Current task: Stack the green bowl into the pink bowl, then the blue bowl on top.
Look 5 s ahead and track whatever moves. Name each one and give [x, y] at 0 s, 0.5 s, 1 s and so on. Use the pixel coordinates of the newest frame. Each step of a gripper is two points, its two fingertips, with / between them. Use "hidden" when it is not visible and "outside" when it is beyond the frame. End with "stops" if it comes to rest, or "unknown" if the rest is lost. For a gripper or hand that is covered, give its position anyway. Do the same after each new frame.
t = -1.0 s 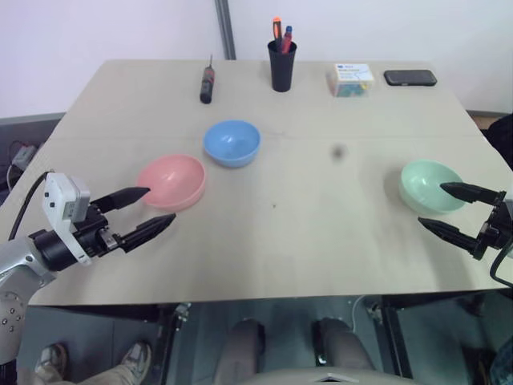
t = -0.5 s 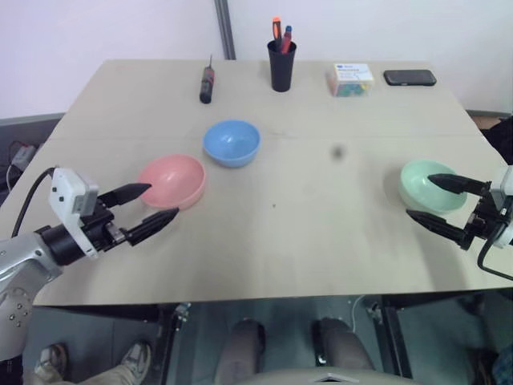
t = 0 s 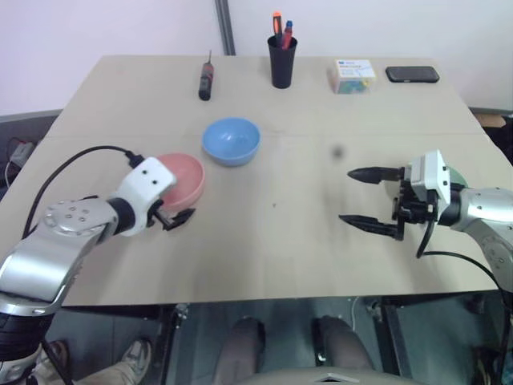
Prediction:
pink bowl: [172, 182] [177, 182] [224, 186] [266, 192] stops
green bowl: [433, 186] [433, 186] [433, 186] [433, 186] [433, 186] [387, 180] [329, 173] [283, 173] [277, 179] [272, 184] [269, 188]
left gripper: [164, 188]/[196, 209] [188, 194]/[201, 204] [239, 205]/[242, 215] [275, 204]/[277, 229] [252, 168]/[269, 207] [231, 180]/[246, 218] [210, 188]/[225, 225] [196, 190]/[210, 223] [209, 177]/[217, 200] [222, 164]/[225, 176] [231, 156]/[232, 163]
right gripper: [347, 173]/[338, 217] [349, 178]/[340, 221] [362, 182]/[349, 223] [386, 185]/[365, 221] [416, 177]/[388, 201] [373, 183]/[352, 203] [319, 190]/[306, 204] [282, 192]/[275, 205] [314, 176]/[299, 198] [345, 159]/[324, 190] [367, 152]/[341, 188]

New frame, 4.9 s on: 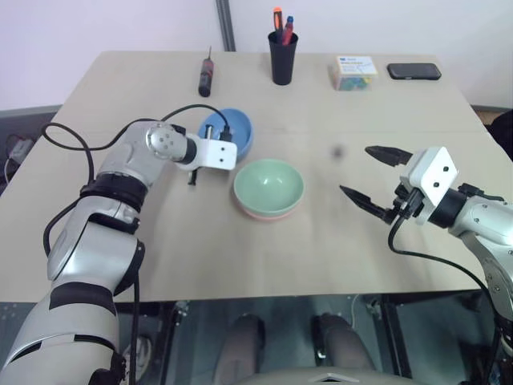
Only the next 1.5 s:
blue bowl: [225, 135] [241, 153] [257, 171] [266, 181]
left gripper: [228, 156]/[229, 162] [241, 154]/[243, 169] [254, 152]/[256, 176] [252, 147]/[260, 174]
right gripper: [365, 149]/[339, 185] [374, 163]/[350, 200] [384, 176]/[361, 215] [385, 184]/[364, 221]

